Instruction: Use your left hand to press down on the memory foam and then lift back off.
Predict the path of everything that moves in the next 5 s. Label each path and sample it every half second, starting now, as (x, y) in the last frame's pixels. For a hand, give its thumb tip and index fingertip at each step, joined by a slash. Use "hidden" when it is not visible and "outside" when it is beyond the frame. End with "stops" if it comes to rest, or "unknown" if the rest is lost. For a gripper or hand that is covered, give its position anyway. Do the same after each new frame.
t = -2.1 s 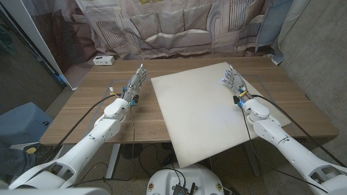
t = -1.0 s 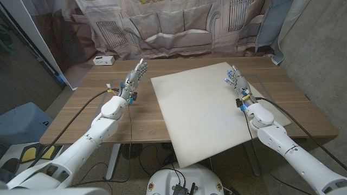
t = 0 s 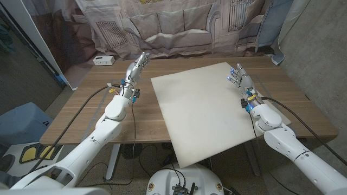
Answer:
left robot hand: (144, 53)/(148, 54) (155, 53)/(156, 52) (164, 56)/(164, 53) (171, 62)/(170, 56) (175, 67)/(174, 58) (179, 71)/(177, 59) (184, 74)/(182, 61) (190, 78)/(187, 63) (195, 81)/(192, 66) (198, 85)/(196, 70) (200, 89)/(199, 73)
right robot hand: (228, 77)/(238, 63) (230, 79)/(240, 65) (232, 80)/(242, 66) (233, 81)/(243, 67) (233, 81)/(243, 68) (234, 83)/(244, 69) (236, 83)/(246, 70) (238, 83)/(248, 70) (240, 83)/(251, 70) (241, 83)/(252, 70) (242, 83)/(253, 71)

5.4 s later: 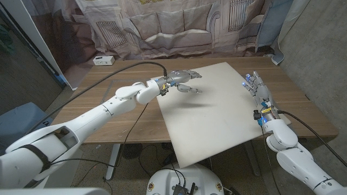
left robot hand: (202, 92)/(202, 76) (203, 96)/(203, 82) (203, 100)/(203, 86) (203, 103)/(203, 90) (203, 105)/(203, 92) (203, 107)/(202, 94) stops

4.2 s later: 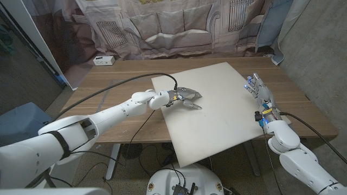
left robot hand: (202, 108)/(202, 96) (202, 108)/(203, 96) (202, 108)/(203, 96) (201, 108)/(202, 96) (200, 108)/(200, 96) (199, 105)/(200, 94) (200, 100)/(200, 89) (200, 96)/(199, 85) (199, 91)/(197, 80) (197, 84)/(194, 75) (194, 78)/(190, 70)

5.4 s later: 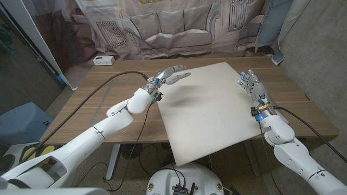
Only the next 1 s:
left robot hand: (190, 74)/(186, 67) (181, 72)/(182, 66) (170, 70)/(173, 66)

